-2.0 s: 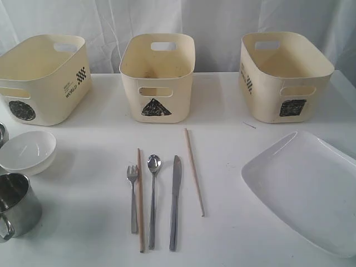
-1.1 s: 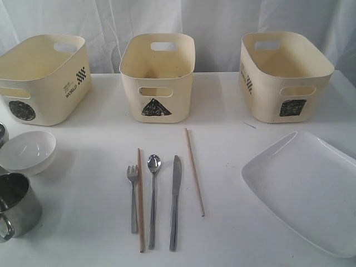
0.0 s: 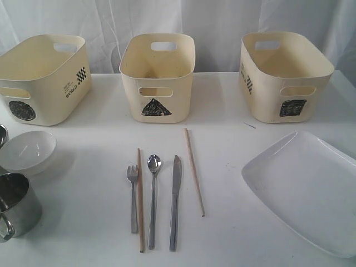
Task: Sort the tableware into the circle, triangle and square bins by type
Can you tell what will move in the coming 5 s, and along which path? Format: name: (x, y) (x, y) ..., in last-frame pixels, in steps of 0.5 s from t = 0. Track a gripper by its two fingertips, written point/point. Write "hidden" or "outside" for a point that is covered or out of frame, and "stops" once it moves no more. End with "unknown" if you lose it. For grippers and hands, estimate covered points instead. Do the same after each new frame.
steel bowl: (1, 135) hidden hidden (31, 32) (43, 57) hidden (39, 83) stops
white bowl: (27, 153) (28, 153) (28, 153) (28, 153) (28, 153) (28, 153) (28, 153) (28, 153) (28, 140) (3, 3) (26, 35)
robot's left gripper: outside outside outside outside (34, 13)/(57, 19) outside/(1, 4) (7, 117)/(37, 117) (23, 123)/(50, 124) (25, 106)/(32, 106) outside outside

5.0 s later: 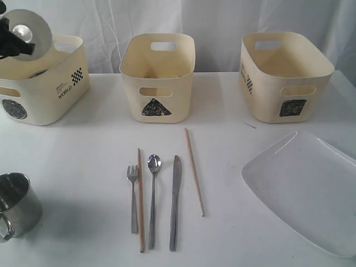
white bowl: (26, 35) (36, 78) (40, 79) (44, 80) stops
steel cup: hidden hidden hidden hidden hidden hidden hidden (21, 65) (15, 78) (13, 82) (13, 82)
steel mug with handle: (15, 206) (15, 206) (15, 206) (15, 206) (15, 206) (15, 206) (15, 206) (15, 206) (15, 206) (15, 206) (12, 143)
robot's left gripper: outside outside/(43, 2) outside outside outside outside outside (13, 5)/(29, 5) outside outside/(22, 156) (7, 148)/(12, 148)

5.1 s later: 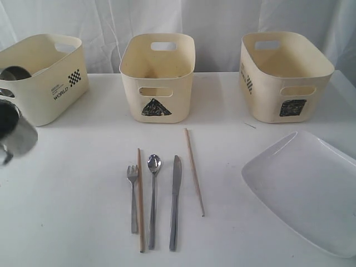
white bowl: (43, 81) (45, 78) (47, 72) (48, 71) stops
steel cup: (13, 82) (12, 83) (12, 87) (12, 89) stops
steel mug with handle: (12, 130) hidden (36, 60) (38, 61) stops
robot's left gripper: outside/(3, 108) outside outside outside outside outside outside stops
robot's right gripper: outside outside outside outside outside outside outside outside outside outside (276, 86)/(276, 86)

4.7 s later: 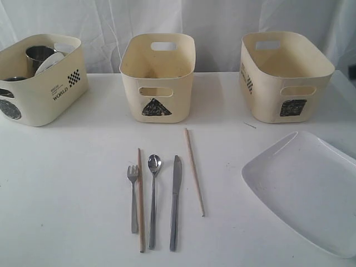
wooden chopstick: (194, 172) (194, 172) (194, 172) (195, 172) (193, 158) (177, 100) (163, 33) (175, 20) hidden hidden (169, 78)
robot's right gripper: outside (207, 118)/(207, 118) (180, 173)/(191, 169) (183, 177)/(201, 173) (194, 175)/(197, 174) (161, 48)/(164, 48) (160, 33)/(163, 34) (172, 27)/(177, 28) (158, 114)/(158, 114) (133, 187)/(153, 179) (134, 198)/(161, 189)

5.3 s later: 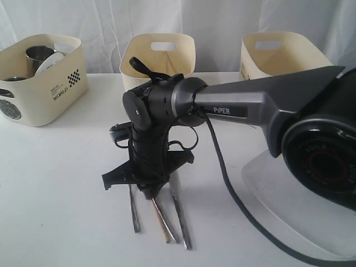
wooden chopstick: (150, 194) (158, 160) (163, 107) (163, 56) (169, 40) (173, 50) (174, 69) (175, 81) hidden (175, 81) (175, 81)
steel spoon: (152, 197) (161, 164) (166, 110) (166, 57) (171, 40) hidden hidden hidden hidden hidden hidden
robot's right gripper: (146, 195)/(153, 193) (153, 165)/(156, 164) (167, 94)/(170, 94) (161, 46)/(164, 49) (169, 26)/(170, 29) (171, 26)/(177, 29) (170, 35)/(170, 35) (173, 127)/(173, 127) (124, 194)/(138, 185) (102, 184)/(127, 171) (113, 184)/(125, 176)

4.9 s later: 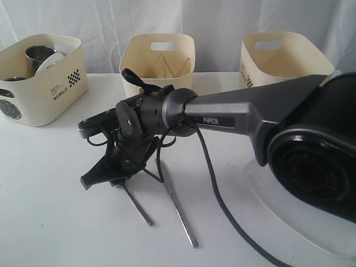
steel fork: (131, 196) (139, 199) (137, 179) (158, 175) (170, 115) (182, 55) (182, 37) (175, 47) (156, 92) stops
robot's right gripper: (112, 182)/(125, 175) (117, 186)/(129, 178) (107, 164)/(119, 155) (123, 169)/(134, 162) (158, 79)/(166, 84) (177, 17)/(181, 23) outside (163, 31)/(171, 27) (161, 27)/(173, 25) (204, 76)/(204, 76) (207, 182)/(207, 182)

